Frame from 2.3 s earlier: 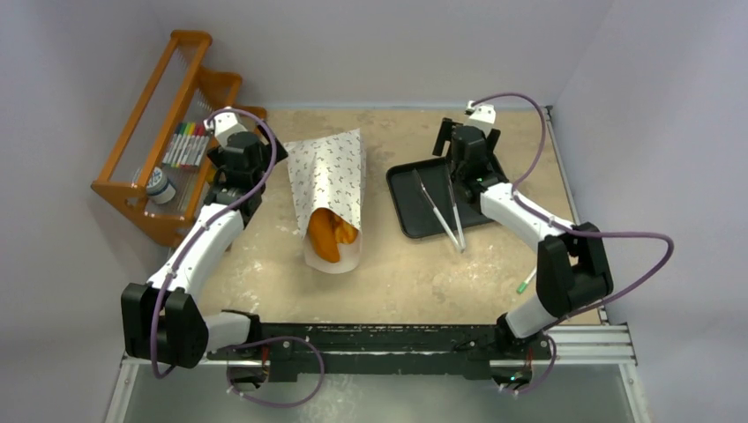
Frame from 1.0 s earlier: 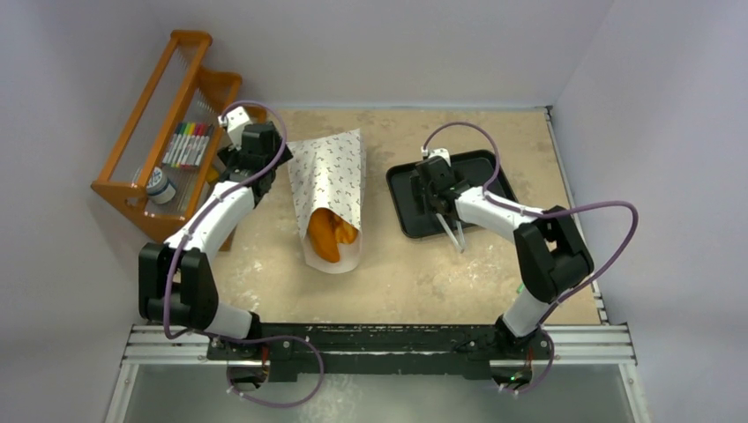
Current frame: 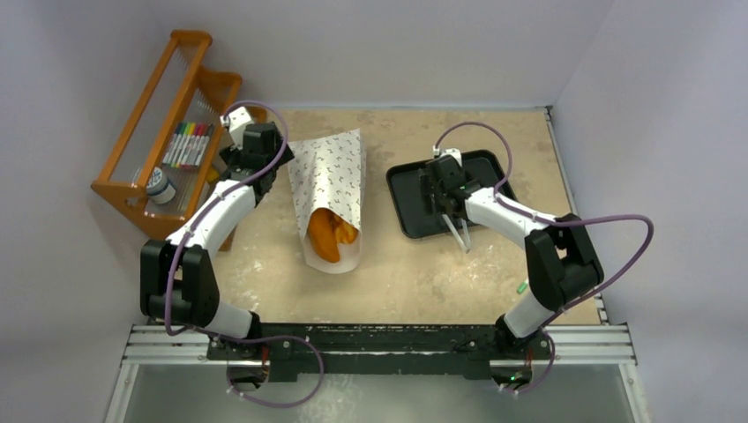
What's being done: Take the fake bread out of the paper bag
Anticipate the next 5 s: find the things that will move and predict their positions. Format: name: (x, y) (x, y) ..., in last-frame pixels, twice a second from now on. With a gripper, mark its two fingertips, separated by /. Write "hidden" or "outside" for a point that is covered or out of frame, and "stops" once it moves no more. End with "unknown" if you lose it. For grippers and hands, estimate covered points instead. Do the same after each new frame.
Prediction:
metal tongs: (449, 207) (448, 204) (447, 201) (446, 199) (448, 193) stops
oval orange bread loaf: (324, 235) (324, 235) (324, 235) (324, 235) (324, 235) (325, 236) (333, 239) (337, 240) (340, 240) (350, 236) (366, 221)
twisted orange bread stick: (340, 213) (340, 213) (340, 213) (340, 213) (341, 213) (341, 214) (344, 216) (345, 216) (346, 216) (351, 212) (356, 201)
robot's left gripper: (250, 168)/(281, 150) (252, 170)/(283, 153) (253, 153)/(283, 136) (260, 151)/(288, 136) (260, 158)/(288, 143) (257, 161)/(285, 145) (253, 167)/(281, 151) (252, 171)/(280, 155) stops
robot's right gripper: (433, 206)/(463, 203) (441, 214)/(471, 212) (442, 215)/(457, 214) (441, 210)/(453, 209) (443, 199)/(455, 198) (438, 189)/(464, 186) (395, 183)/(424, 174) (372, 236)/(402, 222) (366, 244)/(394, 229) (386, 206)/(394, 202) (377, 194)/(377, 194)

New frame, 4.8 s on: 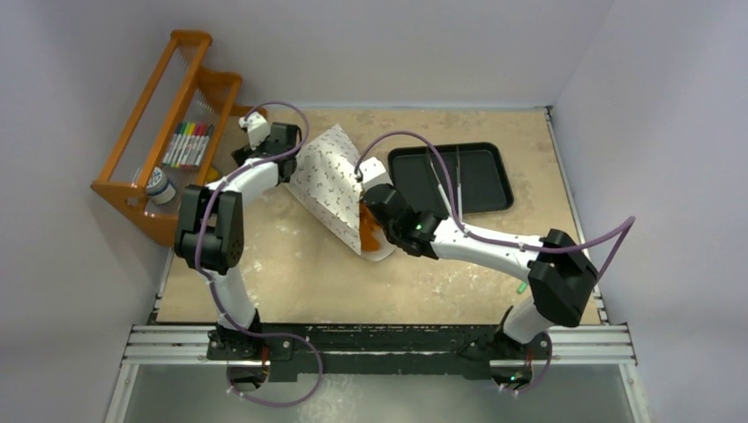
patterned paper bag: (338, 193) (336, 182) (333, 171) (329, 157) stops
oval orange bread loaf: (363, 228) (365, 215) (360, 201) (354, 184) (350, 184) (347, 187) stops
twisted orange bread stick: (356, 207) hidden hidden hidden (344, 163) stops
robot's left gripper: (249, 175)/(277, 159) (247, 168)/(274, 153) (238, 154)/(266, 137) (236, 151)/(264, 133) (237, 151)/(265, 134) (240, 151)/(268, 134) (243, 148)/(271, 132) (244, 121)/(270, 101) (259, 120)/(284, 101) (260, 119)/(286, 103) (263, 128)/(289, 112)
robot's right gripper: (382, 198)/(382, 198) (370, 187)/(370, 187) (360, 178)/(360, 178) (358, 157)/(358, 157) (352, 157)/(373, 144) (377, 159)/(408, 148) (426, 176)/(458, 173) (440, 180)/(473, 180) (440, 188)/(472, 188) (436, 193)/(463, 192) (442, 196)/(455, 195)

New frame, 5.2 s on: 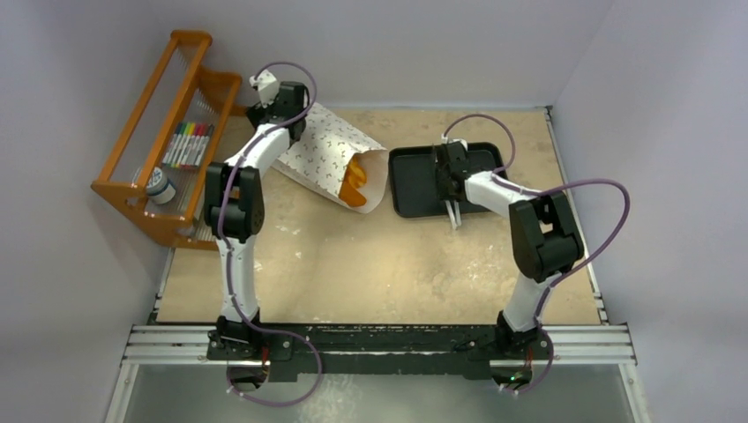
metal tongs: (449, 186) (436, 198) (422, 214) (404, 232) (393, 238) (388, 232) (383, 229) (380, 226) (378, 220) (376, 212) (379, 210)
robot's right gripper: (443, 194)/(456, 194) (426, 191)/(438, 190) (423, 212)/(435, 210) (403, 243)/(415, 238) (394, 249)/(404, 242) (393, 240)/(403, 233) (384, 240)/(394, 231) (386, 240)/(396, 229) (385, 236)/(395, 224) (379, 230)/(388, 219) (379, 228)/(390, 218)

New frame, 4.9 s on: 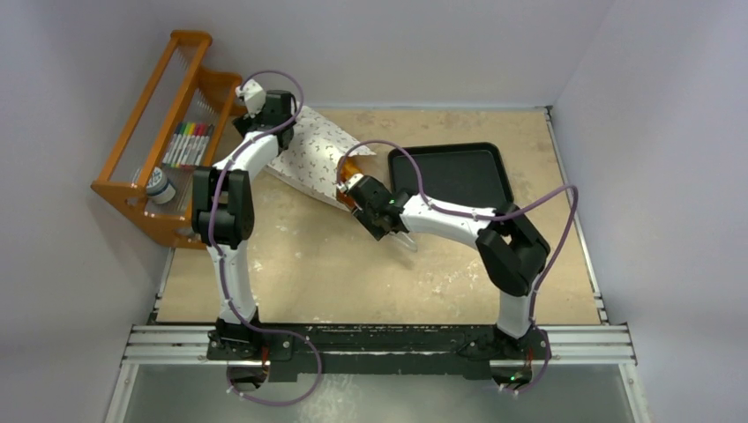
metal tongs: (378, 210) (385, 210) (395, 211) (410, 219) (426, 231) (444, 227) (463, 211) (478, 196) (479, 197) (479, 198) (464, 196)
oval orange bread loaf: (347, 190) (353, 185) (362, 183) (382, 188) (402, 195) (431, 185) (463, 173) (485, 171) stops
robot's right gripper: (379, 229)/(389, 219) (383, 223)/(394, 214) (393, 222)/(406, 214) (406, 236)/(420, 230) (423, 246)/(438, 242) (439, 243)/(455, 241) (459, 211)/(474, 213) (474, 206)/(488, 206) (477, 209)/(491, 208) (474, 211)/(492, 211) (476, 202)/(494, 202)

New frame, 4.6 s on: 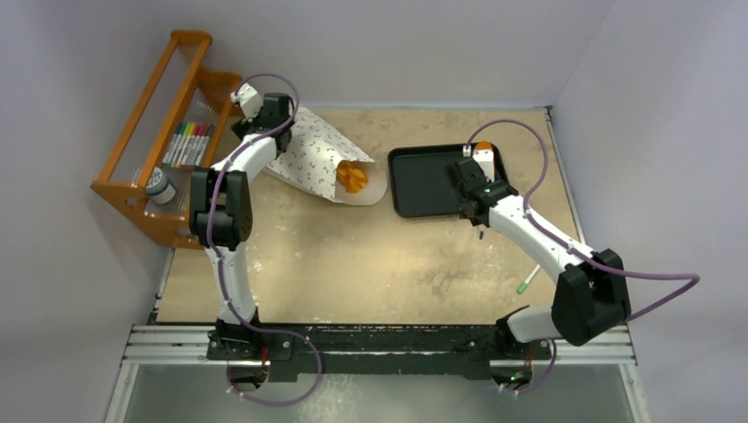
metal tongs: (479, 199) (458, 195) (436, 195) (416, 210) (402, 218) (398, 205) (392, 200) (382, 194) (377, 192) (376, 190) (383, 197)
robot's left gripper: (253, 143)/(277, 123) (253, 143)/(277, 124) (252, 144)/(276, 124) (252, 144)/(276, 124) (250, 144)/(275, 125) (249, 144)/(274, 126) (248, 145)/(273, 126) (247, 145)/(273, 126) (246, 145)/(271, 127) (244, 143)/(270, 125) (235, 130)/(262, 109)
robot's right gripper: (476, 210)/(494, 209) (471, 198)/(489, 198) (428, 198)/(445, 194) (411, 213)/(426, 206) (391, 230)/(403, 222) (390, 219)/(401, 211) (385, 212)/(396, 204) (376, 208)/(390, 195) (381, 202)/(385, 197) (381, 198)/(383, 196) (378, 204)/(382, 201)

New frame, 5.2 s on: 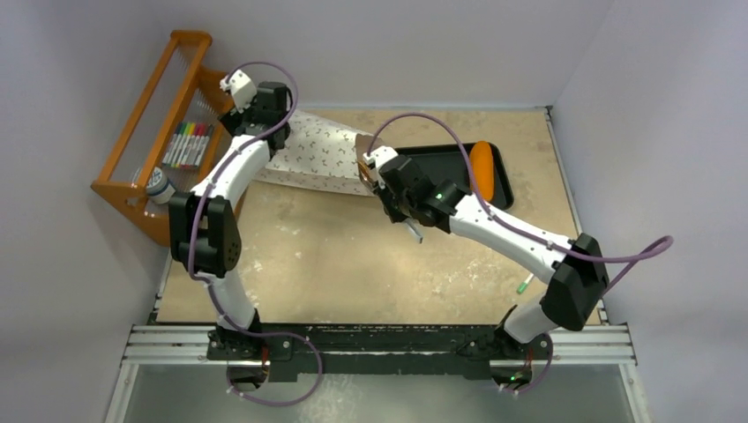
patterned paper bag: (314, 153) (317, 162) (312, 176) (309, 180) (311, 182) stops
metal tongs: (389, 203) (382, 217) (355, 241) (363, 247) (399, 264) (433, 281) (454, 276) (446, 261) (444, 231) (457, 207) (460, 206)
twisted orange bread stick: (342, 162) (336, 173) (314, 196) (314, 203) (331, 211) (361, 224) (379, 210) (396, 191) (421, 173) (446, 161) (449, 168)
robot's left gripper: (239, 133)/(267, 112) (243, 161)/(271, 141) (233, 156)/(260, 133) (237, 155)/(265, 133) (240, 140)/(267, 118) (241, 135)/(269, 113) (243, 135)/(270, 116) (243, 133)/(270, 113) (248, 135)/(275, 115) (252, 136)/(280, 115) (255, 135)/(283, 114)
robot's right gripper: (388, 209)/(392, 206) (381, 228)/(385, 224) (348, 252)/(352, 248) (362, 255)/(367, 252) (397, 273)/(402, 269) (436, 288)/(441, 285) (460, 286)/(464, 282) (441, 271)/(447, 269) (445, 236)/(451, 235) (460, 217)/(466, 216) (461, 219)/(467, 218)

